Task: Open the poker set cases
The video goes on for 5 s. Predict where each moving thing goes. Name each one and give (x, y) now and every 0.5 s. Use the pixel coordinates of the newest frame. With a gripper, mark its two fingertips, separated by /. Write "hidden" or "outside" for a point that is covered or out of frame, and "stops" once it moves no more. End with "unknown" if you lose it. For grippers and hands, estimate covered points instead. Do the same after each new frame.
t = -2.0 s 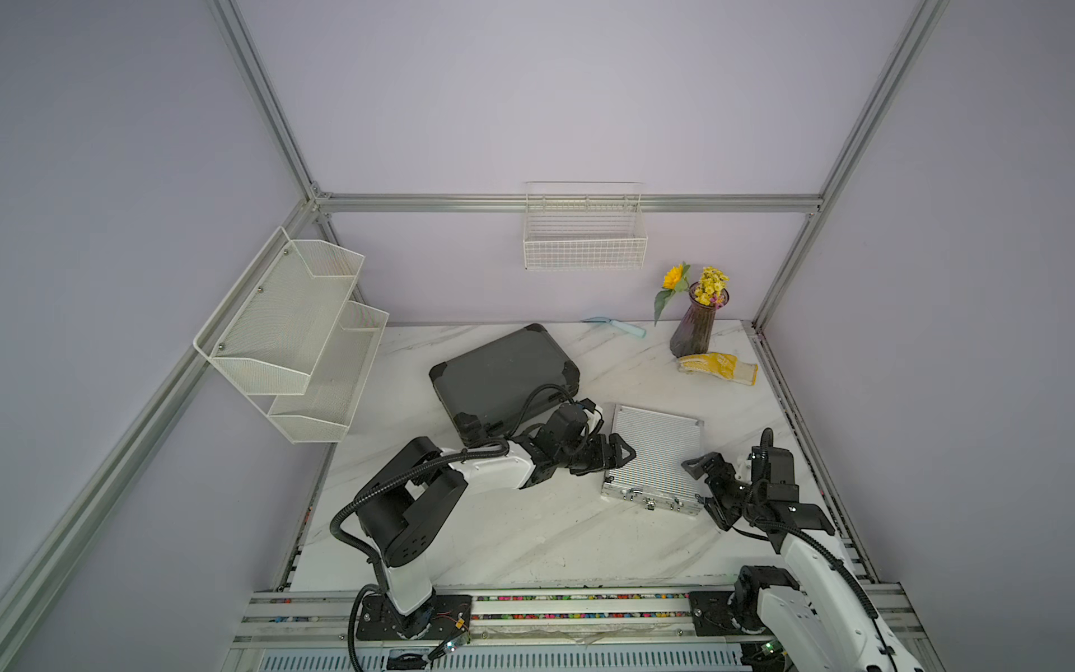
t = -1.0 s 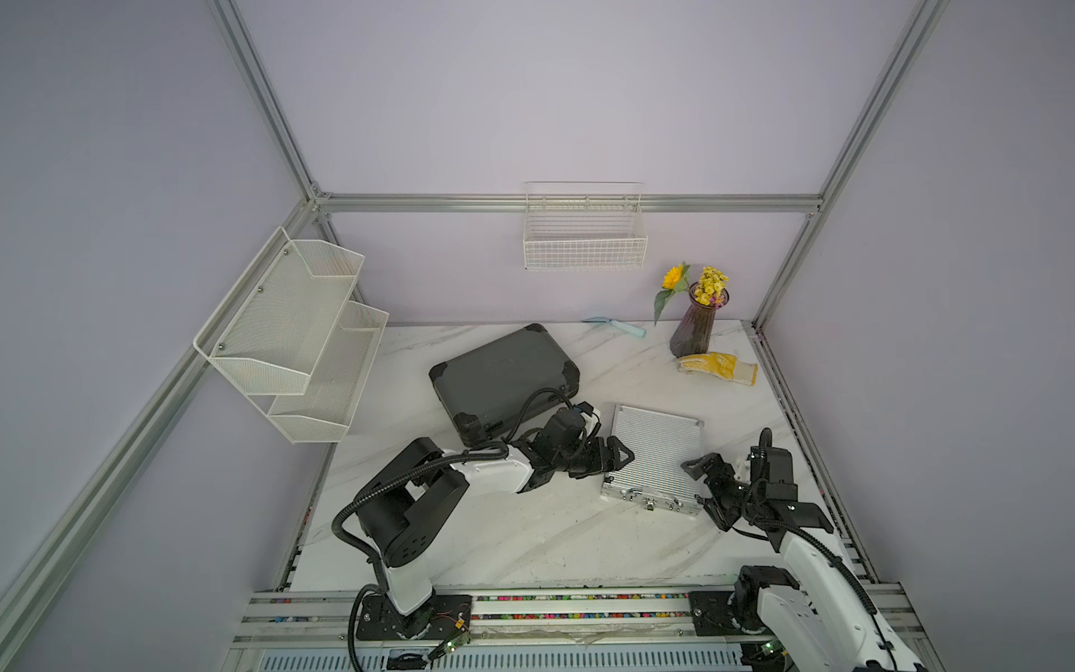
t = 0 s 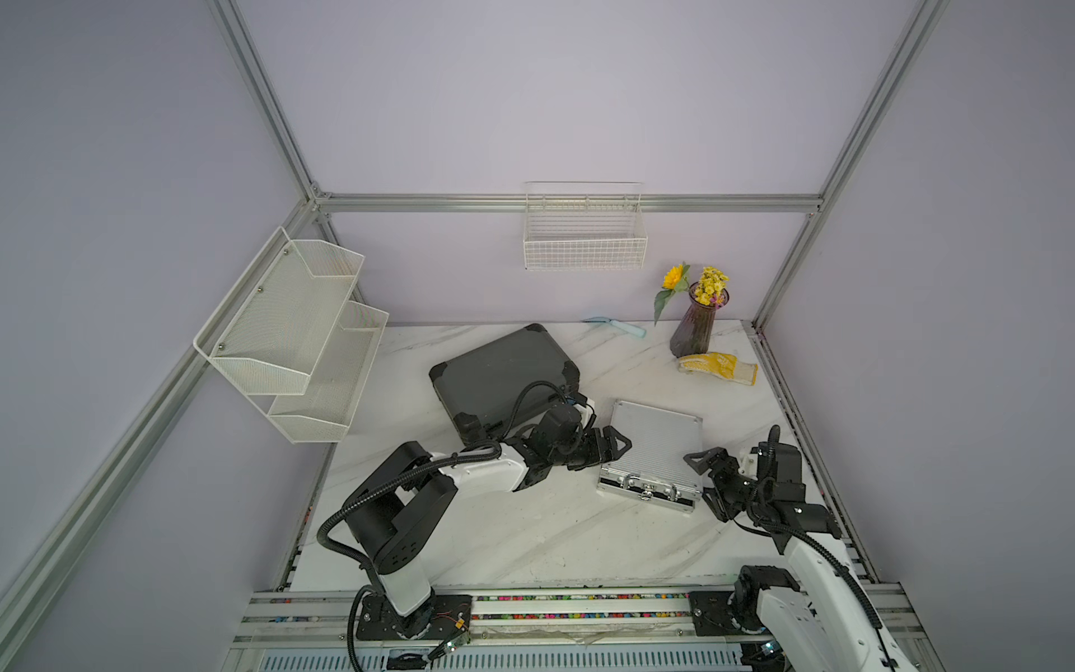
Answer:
small silver aluminium poker case: (652, 457) (658, 455) (664, 452) (668, 449) (672, 446) (675, 441) (675, 434) stops
robot's left gripper: (606, 455)/(632, 447) (608, 445)/(634, 437) (620, 430)/(645, 422) (642, 422)/(665, 415) (624, 409)/(645, 399) (611, 406)/(634, 397) (598, 424)/(620, 417) (595, 440)/(615, 434) (598, 444)/(614, 439) (604, 445)/(618, 441) (609, 448)/(620, 445)
robot's right gripper: (685, 456)/(697, 489) (691, 438)/(702, 470) (696, 421)/(707, 452) (692, 406)/(699, 435) (694, 394)/(699, 425) (696, 368)/(698, 400) (698, 344)/(699, 376) (697, 337)/(700, 369) (695, 336)/(700, 369) (704, 339)/(710, 372) (706, 341)/(713, 374)

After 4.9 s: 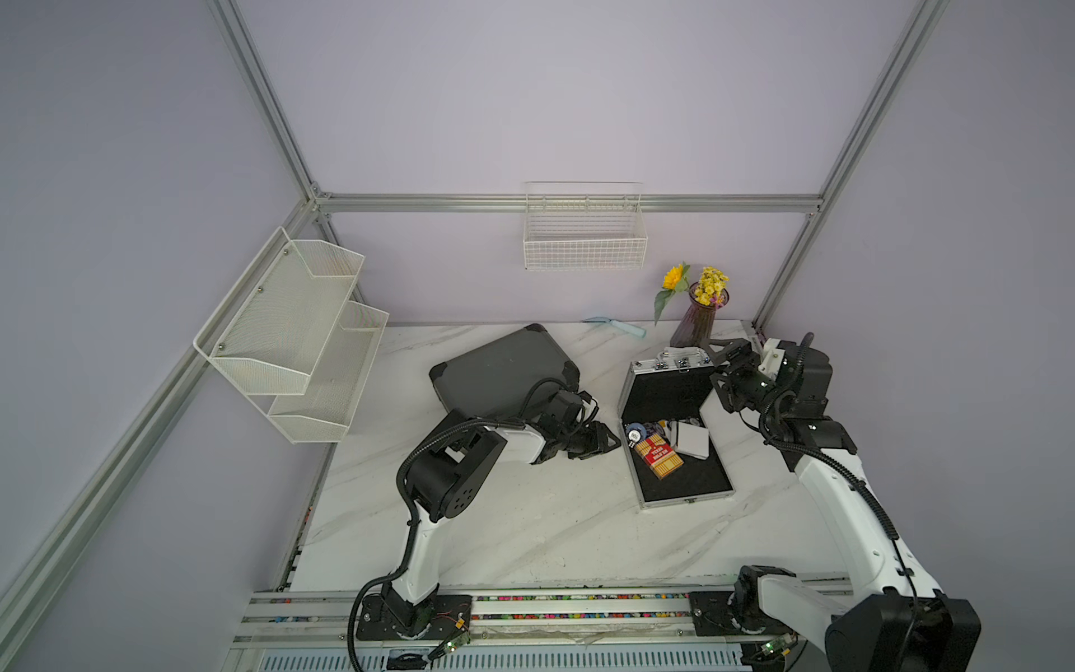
small silver aluminium poker case: (675, 428) (675, 428) (679, 427) (690, 424) (702, 421) (710, 418) stops
robot's left gripper: (608, 448)/(620, 444) (617, 453)/(622, 452) (628, 454)/(630, 452) (639, 447)/(641, 446) (656, 437)/(659, 436) (647, 436)/(656, 433) (617, 399)/(633, 398) (503, 351)/(530, 348) (455, 345)/(480, 337) (438, 351)/(463, 342) (441, 358)/(465, 350)
robot's right gripper: (704, 342)/(711, 375) (707, 345)/(714, 378) (709, 350)/(717, 382) (710, 354)/(718, 386) (709, 356)/(718, 388) (710, 354)/(719, 384) (657, 347)/(673, 370) (570, 375)/(592, 391) (514, 405)/(539, 420) (493, 405)/(517, 421) (483, 407)/(507, 423)

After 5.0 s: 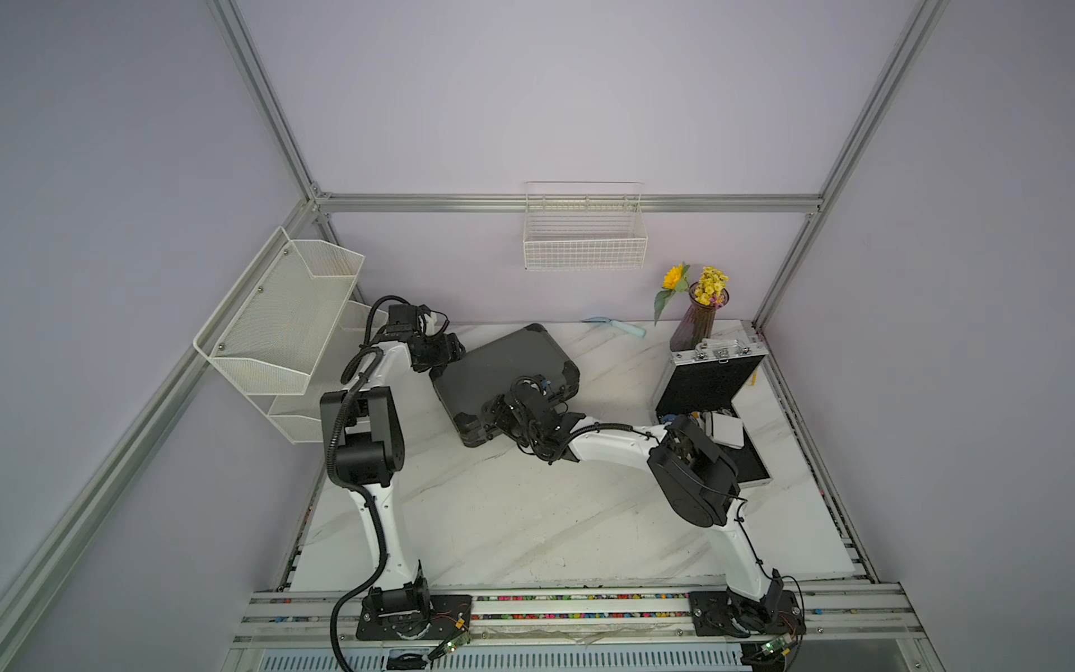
large dark grey poker case: (504, 383) (504, 383) (504, 383) (504, 383) (504, 383) (504, 383) (507, 388) (511, 395) (515, 402) (525, 408) (536, 415)
robot's left gripper: (441, 358)/(465, 350) (444, 359)/(468, 351) (451, 357)/(475, 352) (460, 355)/(483, 352) (471, 353)/(494, 352) (472, 354)/(495, 354) (474, 355)/(495, 356) (477, 365)/(498, 365) (479, 385)/(502, 381) (495, 424)/(519, 414) (502, 453)/(528, 441)
robot's right gripper: (483, 407)/(507, 423) (486, 405)/(509, 423) (503, 396)/(524, 415) (513, 391)/(533, 410) (524, 388)/(543, 407) (524, 387)/(543, 406) (525, 387)/(545, 406) (531, 388)/(548, 406) (540, 392)/(558, 405) (552, 380)/(572, 391) (551, 379)/(581, 389)

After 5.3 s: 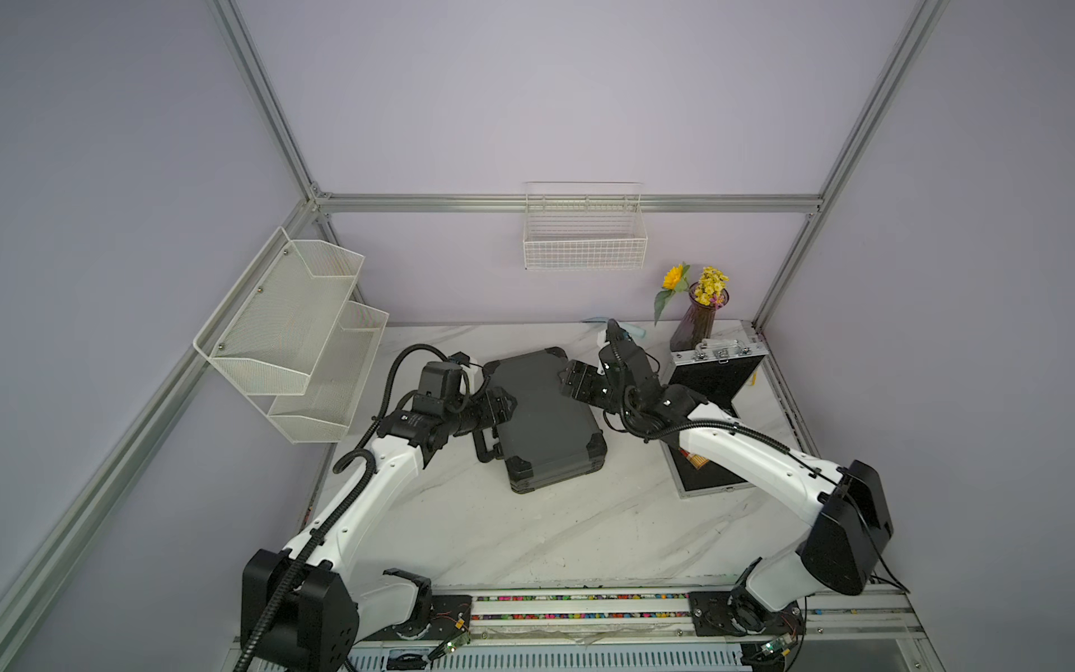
large dark grey poker case: (543, 418) (543, 418) (543, 418) (543, 418) (543, 418) (543, 418) (537, 406) (537, 394) (537, 390) (541, 396) (538, 405)
robot's left gripper: (486, 412)/(515, 401) (494, 359)/(519, 350) (502, 360)/(526, 356) (494, 358)/(520, 357) (496, 360)/(521, 360) (496, 361)/(521, 361) (485, 358)/(510, 357) (479, 363)/(503, 359) (475, 380)/(499, 374) (476, 401)/(501, 392) (473, 429)/(500, 418)
robot's right gripper: (554, 373)/(584, 384) (548, 472)/(576, 482) (544, 485)/(572, 500) (542, 482)/(570, 499) (549, 456)/(573, 476) (555, 454)/(574, 470) (559, 432)/(577, 448) (572, 408)/(590, 425) (578, 391)/(598, 406) stops

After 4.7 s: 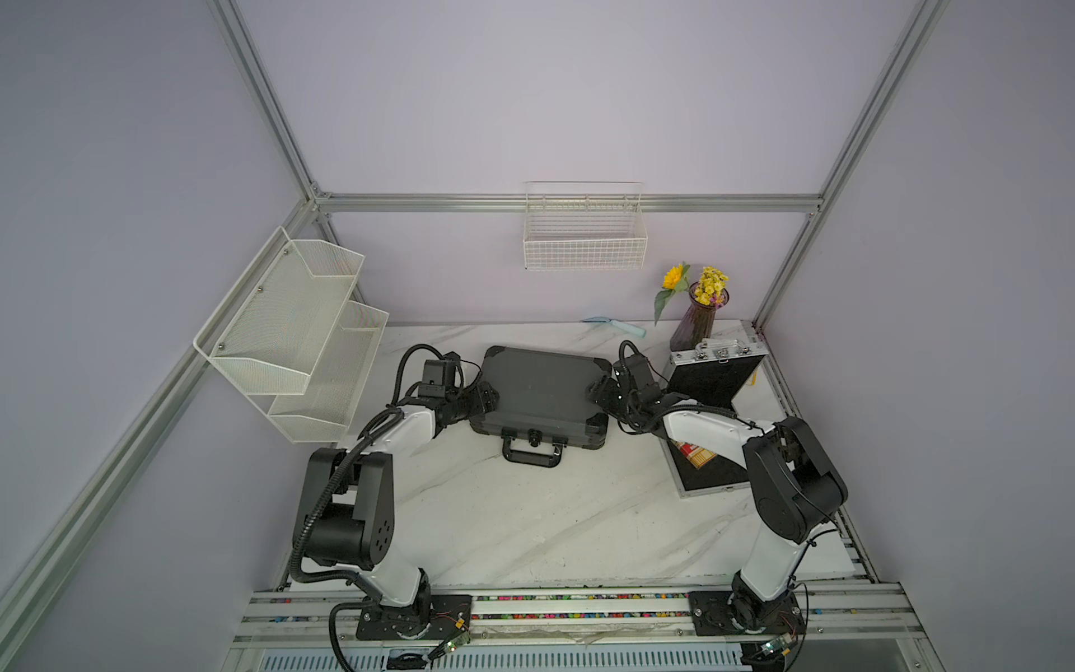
large dark grey poker case: (543, 398) (536, 410) (521, 418) stops
robot's left gripper: (477, 411)/(503, 402) (471, 438)/(498, 425) (455, 453)/(483, 436) (456, 464)/(485, 446) (443, 450)/(474, 432) (438, 450)/(469, 432) (445, 452)/(474, 433) stops
robot's right gripper: (584, 390)/(604, 403) (576, 392)/(597, 405) (561, 397)/(583, 407) (555, 398)/(588, 411) (551, 433)/(578, 443) (544, 480)/(563, 488) (544, 486)/(563, 495) (547, 481)/(566, 492) (542, 473)/(561, 484) stops

